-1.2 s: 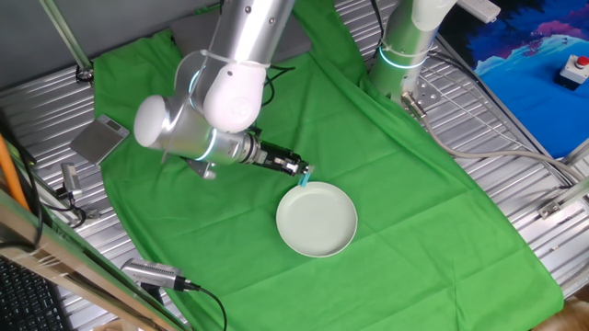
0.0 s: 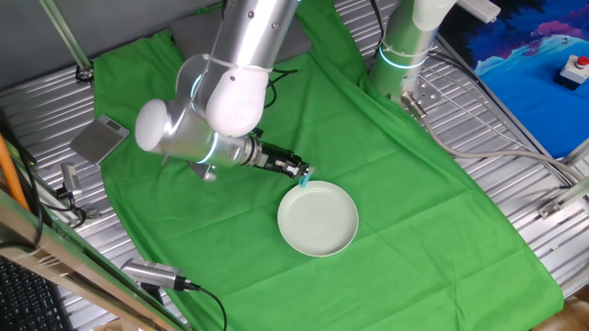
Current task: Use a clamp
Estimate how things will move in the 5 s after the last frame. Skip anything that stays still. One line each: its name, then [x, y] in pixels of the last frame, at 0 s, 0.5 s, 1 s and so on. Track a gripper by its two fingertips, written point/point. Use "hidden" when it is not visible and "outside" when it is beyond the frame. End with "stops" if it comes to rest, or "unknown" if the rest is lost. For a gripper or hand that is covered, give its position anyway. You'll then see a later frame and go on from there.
gripper: [311, 169]/[308, 167] [311, 169]/[308, 167] [314, 171]/[305, 166] [315, 169]/[300, 162] [302, 158]/[286, 153] [284, 148]/[271, 145] [268, 143]/[267, 142] stops

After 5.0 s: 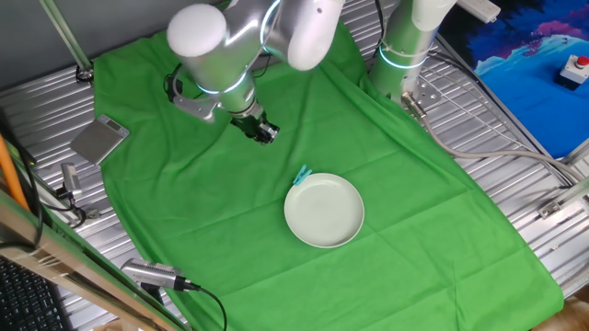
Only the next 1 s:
gripper: [264, 142]/[264, 142] [255, 143]/[255, 143] [238, 143]/[238, 143]

